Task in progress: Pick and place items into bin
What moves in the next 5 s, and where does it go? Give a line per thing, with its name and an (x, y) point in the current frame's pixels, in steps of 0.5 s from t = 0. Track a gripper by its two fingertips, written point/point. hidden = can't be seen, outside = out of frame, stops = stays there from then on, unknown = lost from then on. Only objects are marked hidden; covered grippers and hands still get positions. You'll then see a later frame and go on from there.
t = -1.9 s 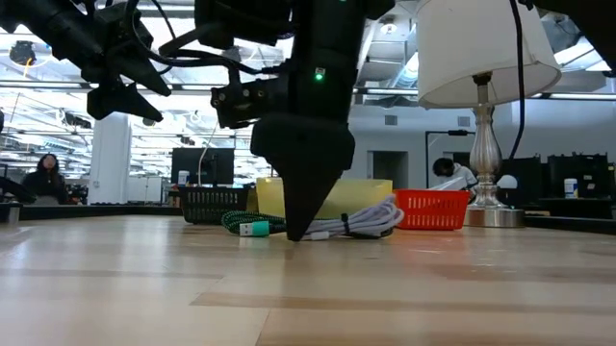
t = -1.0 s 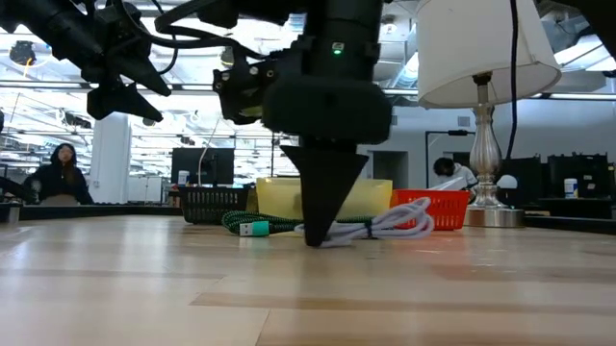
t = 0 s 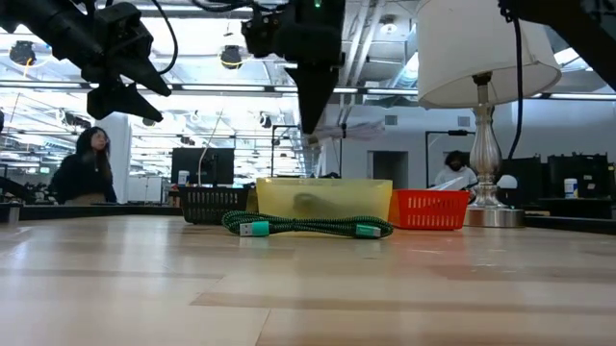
green braided cable: (307, 225) (307, 225) (307, 225) (307, 225) (307, 225) (307, 225) (307, 225) (307, 225) (306, 225) (308, 226) (323, 220)
robot's right gripper: (306, 134)/(306, 134) (307, 134)/(307, 134) (296, 135)/(300, 135) (318, 139)/(321, 139) (302, 156)/(304, 155) (273, 163)/(277, 163) (247, 151)/(257, 153) (263, 194)/(271, 190) (280, 238)/(286, 232) (283, 245)/(285, 244) (290, 250)/(292, 248)

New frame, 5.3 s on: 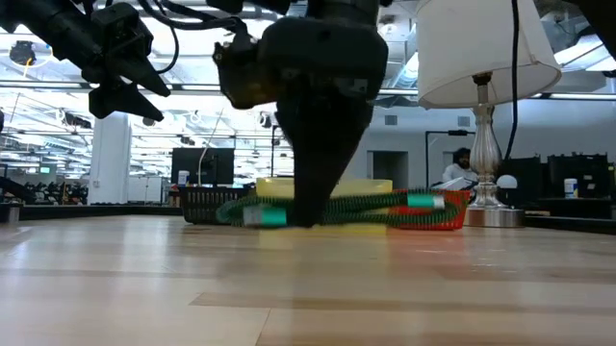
green braided cable: (340, 210) (341, 146) (328, 131) (324, 160) (323, 197) (322, 211) stops
robot's left gripper: (163, 117)/(169, 96) (163, 117)/(169, 96) (163, 117)/(169, 96) (163, 117)/(169, 96) (163, 117)/(169, 96) (163, 117)/(169, 96) (163, 117)/(169, 96) (165, 117)/(170, 98) (182, 109)/(172, 88) (174, 95)/(157, 75) (171, 112)/(153, 96)
robot's right gripper: (302, 228)/(303, 228) (315, 161)/(315, 162) (303, 137)/(304, 137) (306, 146)/(309, 146) (311, 148)/(315, 148) (329, 137)/(332, 136) (338, 100)/(339, 101) outside outside outside outside

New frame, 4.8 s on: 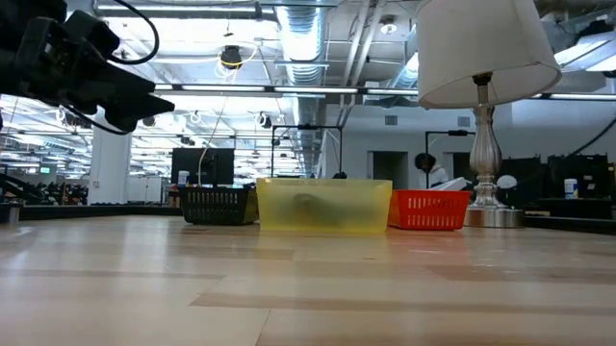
robot's left gripper: (172, 105)/(155, 89) (167, 123)/(150, 107) (163, 135)/(146, 119) stops
robot's right gripper: outside (460, 44)/(452, 53) (469, 74)/(461, 83) (473, 105)/(465, 113) (476, 147)/(469, 155) (488, 196)/(481, 202) (503, 237)/(496, 241) (490, 226)/(483, 230) (479, 216)/(473, 221) stops

